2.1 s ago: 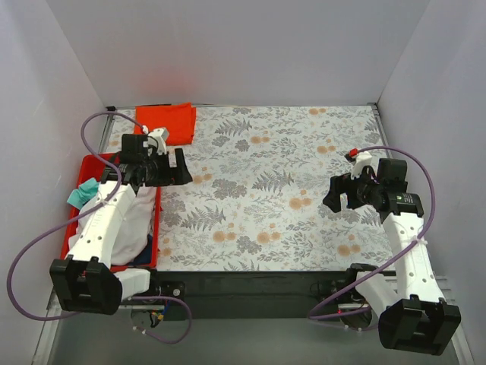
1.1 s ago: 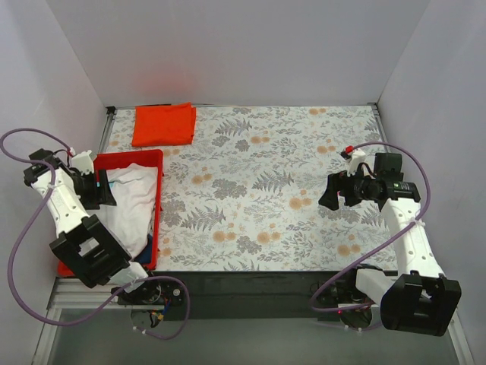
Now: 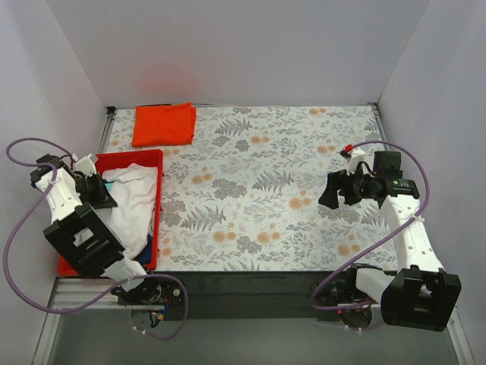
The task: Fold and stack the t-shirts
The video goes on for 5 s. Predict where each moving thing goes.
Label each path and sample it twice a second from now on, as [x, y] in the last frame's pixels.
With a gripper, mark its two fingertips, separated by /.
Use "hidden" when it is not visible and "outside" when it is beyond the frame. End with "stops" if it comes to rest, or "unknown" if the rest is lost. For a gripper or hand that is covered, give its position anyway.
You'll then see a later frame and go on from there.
white t-shirt: [121, 211] [113, 199] [190, 128] [258, 139] [254, 171] [254, 173] [255, 174] [265, 185] [264, 190] [262, 200] [262, 207]
robot's left gripper: [116, 205]/[117, 204] [95, 148]/[96, 148] [192, 57]/[193, 58] [211, 120]/[215, 121] [185, 180]/[197, 181] [188, 187]/[202, 188] [186, 181]/[200, 181] [205, 173]/[217, 175] [198, 186]/[199, 186] [177, 205]/[189, 211] [212, 139]/[223, 142]
robot's right gripper: [319, 200]/[339, 193] [319, 200]/[338, 193] [320, 198]/[339, 191] [329, 188]/[350, 180] [319, 192]/[335, 183] [303, 171]/[317, 164] [316, 193]/[316, 193] [325, 220]/[325, 220] [331, 228]/[331, 228] [327, 235]/[328, 231] [327, 167]/[331, 163]

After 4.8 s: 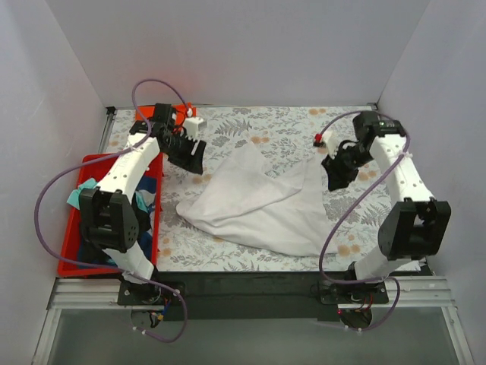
white t-shirt: [262, 207] [262, 207] [262, 207] [262, 207] [262, 207] [262, 206] [262, 204] [272, 126] [274, 106] [277, 141] [271, 199]
robot's left gripper: [191, 167]/[203, 172] [222, 137]/[233, 139] [229, 140]/[240, 143] [236, 139]/[247, 144] [246, 141]/[254, 147] [249, 142]/[253, 145] [239, 141]/[240, 141] [195, 77]/[196, 77] [162, 54]/[164, 55] [104, 65]/[106, 65] [163, 90]/[165, 91]
robot's right gripper: [328, 190]/[332, 183] [325, 161]/[329, 158] [321, 160]/[327, 154] [314, 162]/[320, 156] [309, 160]/[314, 153] [305, 158]/[309, 149] [309, 154]/[309, 154] [349, 91]/[349, 91] [399, 57]/[399, 57] [451, 75]/[451, 75] [379, 109]/[379, 109]

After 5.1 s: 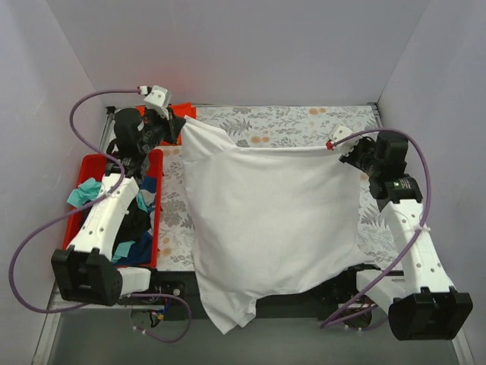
white t-shirt: [268, 217] [262, 217] [263, 215] [263, 219] [263, 230] stops
robot's left gripper: [184, 118]/[185, 119] [211, 132]/[212, 132] [210, 131]/[211, 132] [207, 149]/[208, 150] [204, 187]/[205, 187] [201, 195]/[202, 196] [203, 198]/[204, 199] [202, 208]/[205, 212] [217, 183]/[226, 191] [234, 197]/[241, 204] [243, 212]/[248, 226]
robot's right gripper: [355, 143]/[355, 143] [335, 160]/[335, 160] [337, 150]/[337, 150] [337, 156]/[337, 156] [337, 168]/[337, 168] [337, 176]/[337, 176] [338, 175]/[338, 175] [340, 186]/[342, 181] [347, 176]/[355, 159] [348, 179]/[356, 165] [346, 175]/[353, 164]

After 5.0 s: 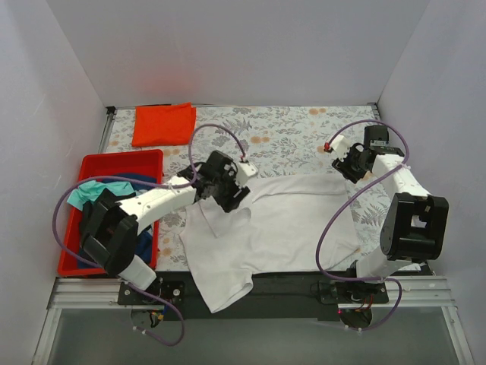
white t-shirt: [263, 231] [263, 231] [263, 231] [263, 231] [263, 231] [263, 231] [264, 205] [264, 193] stops
robot's left gripper: [229, 195]/[237, 207] [186, 182]/[198, 184] [194, 188]/[199, 188] [189, 187]/[190, 187] [190, 179]/[199, 180] [200, 189]/[206, 191] [204, 167]/[208, 168] [206, 157]/[216, 160] [201, 193]/[210, 198] stops
robot's right gripper: [345, 177]/[351, 168] [332, 186]/[337, 181] [333, 190]/[337, 186] [335, 189]/[339, 185] [334, 182]/[339, 177] [332, 185]/[335, 180] [333, 172]/[337, 167] [335, 159]/[343, 149] [326, 205]/[330, 195] [329, 207]/[331, 200] [335, 209]/[335, 209]

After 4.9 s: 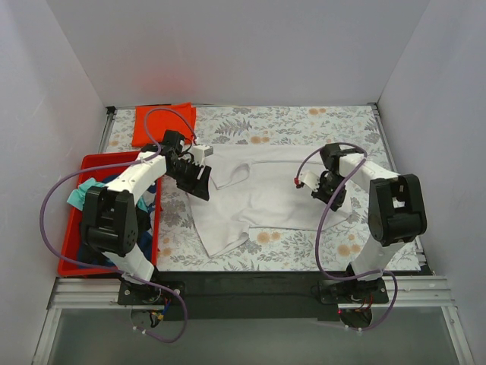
white t-shirt: [264, 192] [264, 192] [264, 192] [264, 192] [264, 192] [264, 192] [264, 192] [260, 196] [262, 193] [265, 186] [265, 183]
robot's left gripper: [199, 195]/[209, 199] [197, 199]/[207, 203] [198, 202]/[207, 209] [202, 217]/[210, 227] [205, 219]/[210, 232] [208, 223]/[210, 233] [204, 235]/[206, 245] [201, 242]/[201, 244] [202, 229]/[202, 231] [200, 197]/[200, 198] [201, 183]/[202, 185]
robot's right gripper: [334, 210]/[334, 210] [346, 226]/[348, 217] [342, 232]/[346, 218] [345, 234]/[346, 230] [345, 227]/[345, 227] [344, 223]/[344, 223] [343, 224]/[343, 224] [345, 226]/[345, 226] [347, 216]/[347, 216] [344, 201]/[344, 201] [341, 189]/[341, 189]

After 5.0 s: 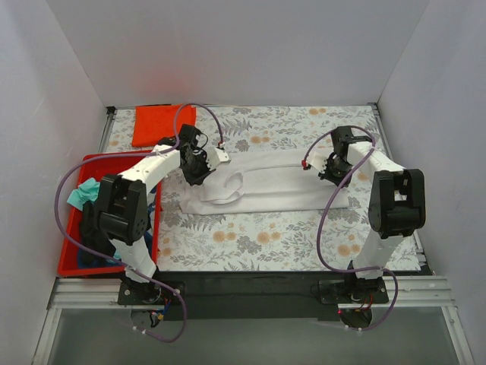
robot's left gripper: [200, 183]/[201, 184] [200, 181]/[200, 182] [200, 180]/[201, 181] [200, 184]/[200, 185] [198, 182]/[202, 187] [217, 187]/[227, 200] [222, 191]/[230, 199] [227, 185]/[228, 186] [205, 174]/[212, 176] [197, 198]/[205, 196] [196, 200]/[204, 198]
robot's right gripper: [340, 187]/[340, 187] [339, 184]/[339, 184] [338, 184]/[338, 184] [338, 182]/[338, 182] [338, 184]/[340, 180] [331, 176]/[333, 173] [323, 188]/[324, 187] [320, 188]/[321, 187] [288, 178]/[290, 176] [247, 179]/[248, 177] [234, 168]/[235, 167]

